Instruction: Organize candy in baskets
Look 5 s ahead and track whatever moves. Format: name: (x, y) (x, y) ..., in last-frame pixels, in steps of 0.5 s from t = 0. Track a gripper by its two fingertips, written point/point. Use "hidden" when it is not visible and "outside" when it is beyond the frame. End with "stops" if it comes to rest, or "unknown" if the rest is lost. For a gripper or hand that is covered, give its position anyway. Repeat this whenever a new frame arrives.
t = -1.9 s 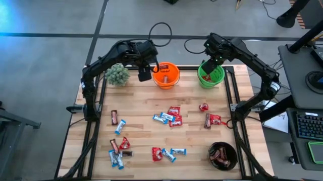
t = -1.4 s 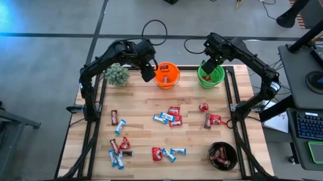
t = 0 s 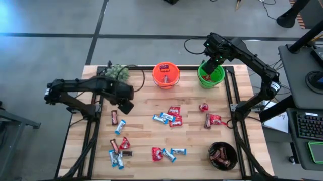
robot's left gripper: (118, 102)/(123, 106) (120, 114)/(125, 117) (120, 132)/(125, 136) (123, 145)/(128, 149) (122, 146)/(126, 150) (120, 143)/(125, 147) (122, 145)/(123, 146) (126, 148)/(126, 148) (132, 140)/(132, 140) (146, 120)/(146, 120) (152, 104)/(152, 104)
robot's right gripper: (212, 64)/(214, 62) (212, 65)/(215, 63) (212, 65)/(215, 63) (217, 69)/(219, 66) (214, 72)/(216, 70) (217, 71)/(219, 69) (218, 71)/(220, 69) (218, 71)/(220, 69) (209, 77)/(211, 75) (206, 82)/(206, 80) (200, 85)/(200, 83)

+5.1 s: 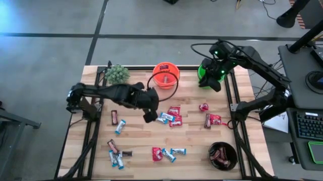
red candy packet: hidden hidden (158, 84) (159, 82) (159, 82) (160, 82) (160, 81) (160, 81) (161, 81) (164, 82) (174, 87)
robot's left gripper: (152, 102)/(152, 102) (151, 94)/(151, 94) (156, 86)/(156, 86) (157, 84)/(157, 84) (157, 84)/(157, 84) (158, 84)/(158, 84) (159, 83)/(159, 83) (159, 83)/(159, 83) (159, 81)/(159, 84) (158, 80)/(158, 84) (152, 79)/(152, 83)
robot's right gripper: (199, 86)/(199, 83) (183, 83)/(184, 81) (172, 79)/(172, 77) (163, 83)/(164, 82) (162, 83)/(163, 81) (160, 83)/(161, 81) (159, 81)/(160, 80) (159, 81)/(159, 81) (161, 80)/(161, 80) (165, 81)/(165, 81) (176, 85)/(176, 85)

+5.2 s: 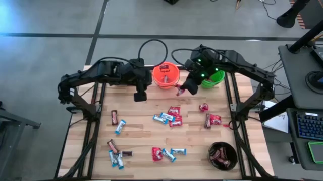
red candy packet: (180, 90) (194, 103) (197, 108) (195, 102) hidden hidden hidden (213, 61) (213, 62) (213, 64) (209, 74)
robot's left gripper: (151, 79)/(151, 83) (147, 80)/(147, 84) (144, 78)/(144, 82) (142, 77)/(142, 81) (138, 66)/(138, 70) (135, 54)/(135, 58) (133, 44)/(134, 48) (134, 38)/(136, 41) (134, 33)/(136, 36) stops
robot's right gripper: (182, 88)/(182, 88) (195, 101)/(195, 101) (198, 110)/(198, 109) (197, 101)/(197, 101) (197, 85)/(197, 85) (203, 70)/(203, 70) (210, 60)/(210, 60) (215, 56)/(215, 56) (217, 55)/(217, 55) (215, 60)/(215, 60) (214, 60)/(217, 59)

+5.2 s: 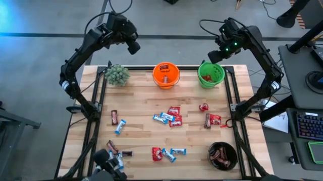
robot's left gripper: (134, 34)/(136, 37) (131, 24)/(134, 27) (134, 34)/(139, 38) (142, 40)/(145, 45) (138, 51)/(140, 56) (141, 63)/(142, 69) (139, 73)/(140, 79) (125, 80)/(125, 86) (117, 102)/(117, 108) (118, 120)/(118, 127) (124, 134)/(124, 141)
robot's right gripper: (214, 60)/(217, 59) (214, 60)/(216, 59) (214, 60)/(216, 58) (215, 60)/(217, 59) (211, 64)/(214, 62) (207, 69)/(209, 67) (202, 78)/(204, 76) (199, 88)/(201, 86) stops

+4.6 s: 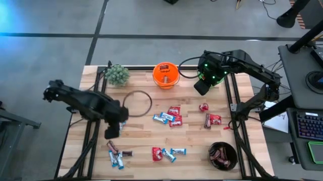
robot's left gripper: (120, 123)/(119, 130) (126, 136)/(126, 144) (127, 145)/(127, 152) (127, 150)/(127, 157) (127, 151)/(128, 158) (126, 150)/(127, 157) (126, 151)/(126, 154) (125, 156)/(125, 157) (127, 157)/(127, 157) (127, 156)/(127, 156) (135, 142)/(135, 142)
robot's right gripper: (199, 88)/(201, 86) (200, 88)/(201, 86) (205, 88)/(207, 86) (211, 87)/(212, 85) stops

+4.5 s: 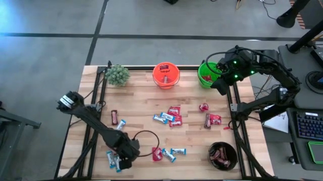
dark brown candy bar: hidden hidden (151, 116) (153, 111) (155, 102) (157, 93) (159, 90) stops
robot's left gripper: (127, 156)/(127, 156) (135, 142)/(135, 142) (146, 125)/(146, 125) (157, 106)/(157, 106) (160, 97)/(160, 97) (159, 93)/(159, 93) (159, 91)/(159, 91) stops
robot's right gripper: (211, 87)/(212, 85) (211, 87)/(213, 85) (209, 86)/(211, 84) (194, 92)/(196, 89) (175, 91)/(177, 87) (164, 94)/(166, 89) (161, 88)/(164, 84) (162, 88)/(165, 84) (160, 88)/(163, 84) (160, 88)/(161, 86) (161, 87)/(161, 87)

